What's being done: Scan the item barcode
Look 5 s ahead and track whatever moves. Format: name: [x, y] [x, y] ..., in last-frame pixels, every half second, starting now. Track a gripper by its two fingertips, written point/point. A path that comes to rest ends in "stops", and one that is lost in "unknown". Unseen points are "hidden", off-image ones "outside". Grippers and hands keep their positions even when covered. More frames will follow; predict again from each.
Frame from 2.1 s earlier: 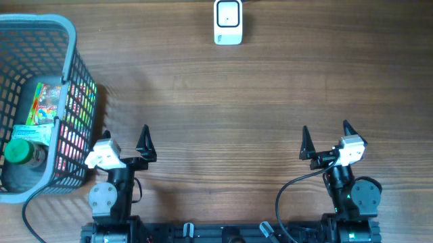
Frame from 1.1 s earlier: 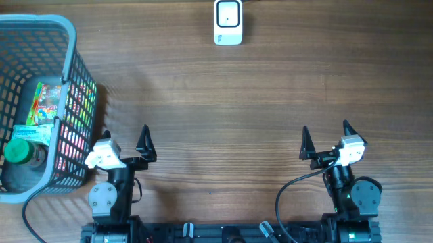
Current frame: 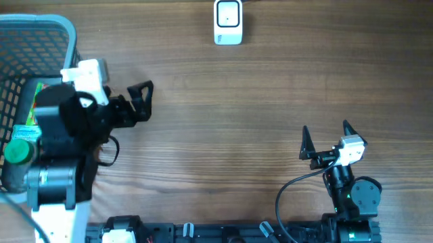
jar with green lid: [25, 153] [25, 153] [25, 153] [25, 153] [25, 153] [25, 153] [25, 153] [25, 153] [4, 115] [69, 72] [189, 104]
robot's left gripper: [111, 88]/[148, 85] [76, 87]/[119, 77] [65, 90]/[109, 76] [60, 95]/[103, 78] outside/[3, 84] [6, 167]/[8, 129] [0, 166]/[12, 131] [18, 164]/[26, 145] outside [94, 70]/[106, 55] [175, 102]/[192, 91]

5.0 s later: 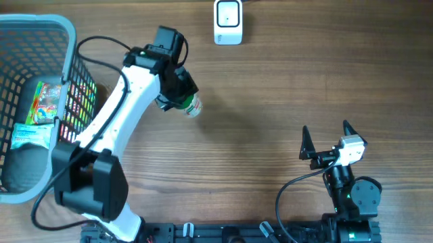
jar with green lid: [189, 104] [193, 107] [219, 114] stops
Haribo candy bag: [60, 106] [60, 106] [60, 106] [60, 106] [60, 106] [53, 98] [75, 71] [272, 93] [271, 119] stops
robot's left gripper: [175, 102]/[192, 91] [172, 98]/[190, 90] [201, 116]/[231, 109] [5, 112]/[17, 63] [45, 123]/[50, 91] [63, 103]/[63, 103] [38, 42]/[38, 42] [276, 91]/[276, 91] [198, 24]/[245, 27] [7, 146]/outside [45, 158]/[30, 128]

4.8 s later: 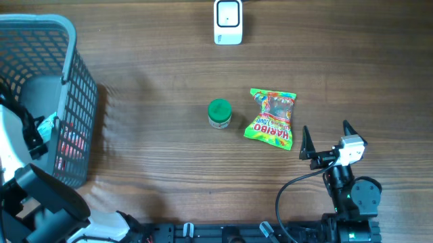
teal wipes packet: [38, 134] hidden hidden [169, 101] [184, 123] stops
small red and white box: [72, 143] [72, 143] hidden hidden [72, 143] [72, 143] [71, 143] [69, 142] [35, 117] [119, 120] [211, 130]
robot's left gripper: [36, 155]/[21, 124] [45, 142]/[42, 132] outside [177, 101]/[177, 101] [166, 111]/[198, 105] outside [67, 171]/[73, 138] [76, 162]/[78, 146] [43, 130]/[43, 130] [77, 96]/[77, 96] [210, 135]/[211, 135]

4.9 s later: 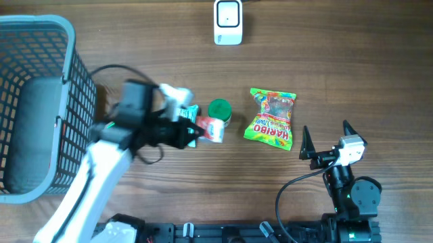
small red and white box: [210, 129] [213, 135] [217, 142] stops
red stick sachet: [64, 150] [64, 150] [64, 150] [64, 150] hidden hidden hidden [37, 101] [139, 53] hidden [227, 107]
robot's left gripper: [199, 131]/[199, 131] [195, 139]/[224, 140] [30, 111]/[52, 71] [35, 150]/[40, 115] [50, 157]/[57, 126] [55, 159]/[63, 129] [59, 143]/[59, 143] [14, 99]/[14, 99] [197, 61]/[197, 61] [281, 107]/[281, 107] [258, 48]/[297, 46]

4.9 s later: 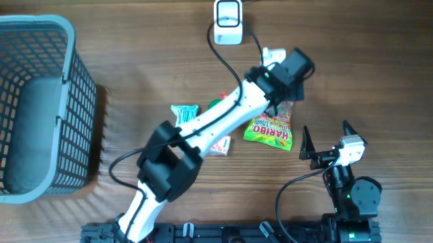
robot's left gripper: [261, 88]/[295, 87] outside outside outside/[29, 106] outside/[33, 203] outside outside [47, 151]/[88, 139] [86, 151]/[119, 136] [91, 160]/[124, 144] [91, 163]/[124, 147]
robot's right gripper: [305, 127]/[342, 121] [305, 127]/[342, 121] [307, 125]/[340, 123] [282, 144]/[291, 138] [267, 155]/[275, 156] [263, 161]/[271, 167] [263, 161]/[271, 167] [281, 141]/[295, 153] [296, 135]/[309, 152] [293, 125]/[315, 141] [226, 84]/[257, 93]

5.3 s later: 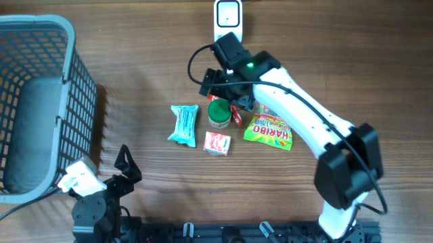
jar with green lid: [219, 113] [219, 114] [223, 115] [236, 116] [241, 124] [251, 62] [248, 58] [245, 63] [245, 63] hidden [219, 119]
red stick sachet: [227, 107] [227, 107] hidden [227, 107] [227, 107] [227, 107] [227, 107] [227, 107] [227, 107] [227, 107] [224, 130]
robot's right gripper: [205, 91]/[235, 102] [207, 107]/[232, 125] [209, 112]/[226, 124] [215, 110]/[237, 117] [226, 126]/[246, 129] [231, 63]/[250, 64] [229, 14]/[252, 7] [233, 25]/[263, 18] [232, 63]/[262, 66] [235, 69]/[254, 69] [215, 98]/[228, 97]

